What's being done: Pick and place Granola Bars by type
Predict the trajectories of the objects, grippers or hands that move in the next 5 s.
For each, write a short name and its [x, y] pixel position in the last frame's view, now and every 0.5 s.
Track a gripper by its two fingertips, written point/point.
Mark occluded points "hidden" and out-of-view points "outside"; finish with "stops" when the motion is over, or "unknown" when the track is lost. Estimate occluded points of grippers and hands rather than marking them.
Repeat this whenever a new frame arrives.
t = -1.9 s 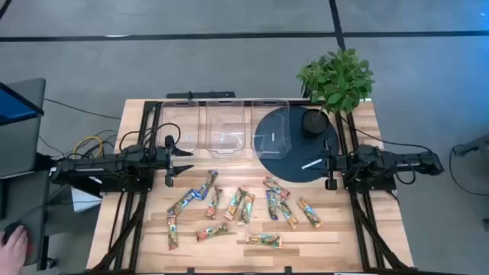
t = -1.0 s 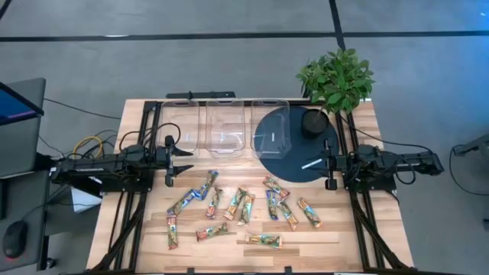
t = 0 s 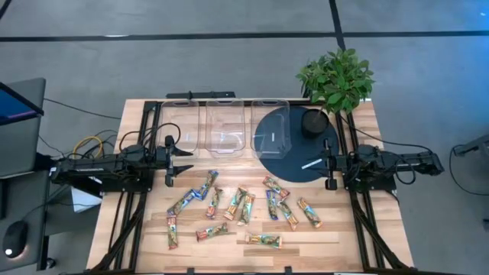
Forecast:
robot's right gripper: [305, 168]/[305, 161] [305, 168]/[305, 161] [305, 168]/[305, 161] [305, 168]/[305, 161] [305, 168]/[305, 161] [305, 168]/[305, 161] [306, 168]/[305, 161] [306, 169]/[306, 162] [314, 164]/[312, 157] [302, 161]/[302, 154] [281, 172]/[283, 165]

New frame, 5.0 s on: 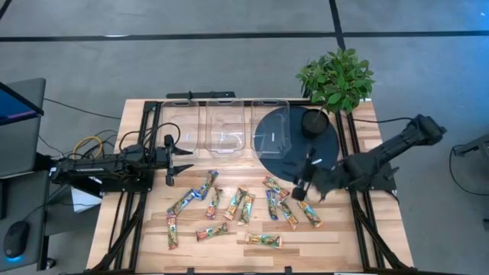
orange granola bar: [309, 212] hidden hidden hidden hidden hidden hidden hidden [307, 209] [302, 198] [289, 175]
robot's right gripper: [281, 172]/[283, 165] [290, 191]/[294, 185] [304, 208]/[309, 203] [304, 212]/[312, 206] [304, 214]/[312, 208] [306, 217]/[313, 211] [307, 217]/[311, 214] [306, 215]/[310, 212] [302, 210]/[305, 207] [299, 201]/[302, 198] [286, 176]/[289, 173]

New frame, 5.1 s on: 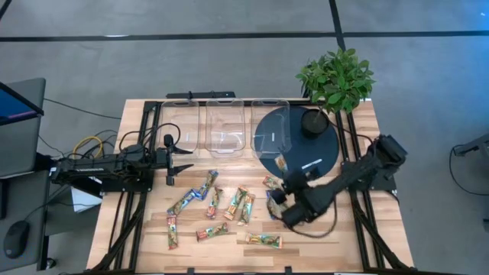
orange granola bar: [287, 170] [276, 136] hidden hidden [266, 130] hidden [266, 130] stops
robot's left gripper: [193, 153]/[194, 164] [193, 153]/[194, 164] [193, 153]/[194, 164] [193, 152]/[194, 163] [193, 152]/[194, 163] [193, 151]/[194, 162] [192, 154]/[192, 165] [198, 161]/[197, 172] [213, 170]/[213, 181] [200, 185]/[203, 195] [188, 188]/[194, 196]
robot's right gripper: [282, 170]/[286, 167] [274, 137]/[278, 135] [267, 123]/[270, 121] [262, 129]/[265, 128] [261, 130]/[266, 127] [260, 128]/[265, 123] [265, 151]/[267, 144] [279, 179]/[281, 172] [282, 178]/[284, 172] [282, 181]/[284, 175] [278, 183]/[281, 177]

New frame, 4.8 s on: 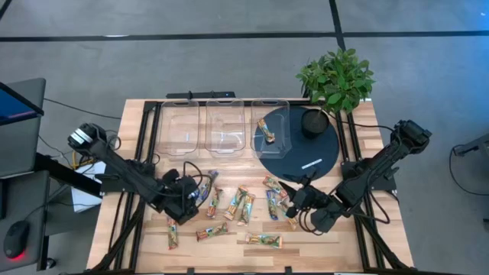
blue granola bar: [182, 202] hidden hidden hidden [190, 202] [190, 202] [196, 196] hidden hidden hidden hidden
robot's left gripper: [191, 187]/[196, 196] [185, 192]/[192, 199] [181, 195]/[187, 203] [184, 204]/[190, 212] [185, 203]/[190, 210] [186, 204]/[189, 209] [190, 197]/[192, 200] [190, 160]/[193, 164] [182, 127]/[185, 130] [174, 118]/[178, 120] [178, 115]/[182, 117]
robot's right gripper: [279, 181]/[282, 175] [276, 185]/[278, 178] [272, 196]/[273, 190] stops

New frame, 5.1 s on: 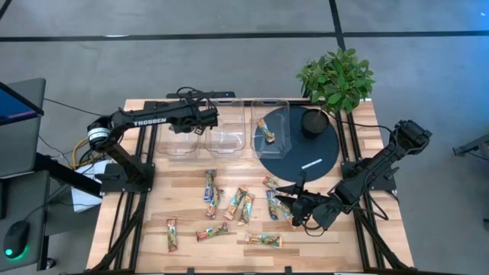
robot's left gripper: [178, 116]/[182, 118] [168, 124]/[172, 127] [175, 123]/[178, 125] [178, 124]/[180, 127] [180, 124]/[183, 127] [180, 124]/[183, 127] [178, 123]/[183, 129] [173, 126]/[178, 132] [196, 154]/[199, 162] [209, 185]/[211, 194] [210, 200]/[212, 209]

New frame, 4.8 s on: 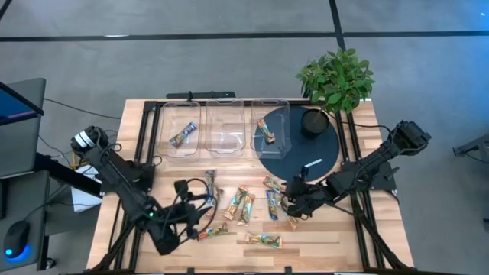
red granola bar: [276, 187] [277, 187] [277, 187] [279, 188] [280, 188] [282, 188] [283, 189] [284, 190] [285, 191] [281, 189] [261, 178]
robot's right gripper: [280, 191]/[282, 184] [281, 192]/[284, 182] [279, 192]/[282, 183] [279, 196]/[281, 187] [279, 198]/[281, 188] [277, 200]/[279, 191] [276, 201]/[278, 191] [276, 200]/[277, 192] [277, 198]/[277, 194] [275, 198]/[275, 194] [263, 193]/[263, 189]

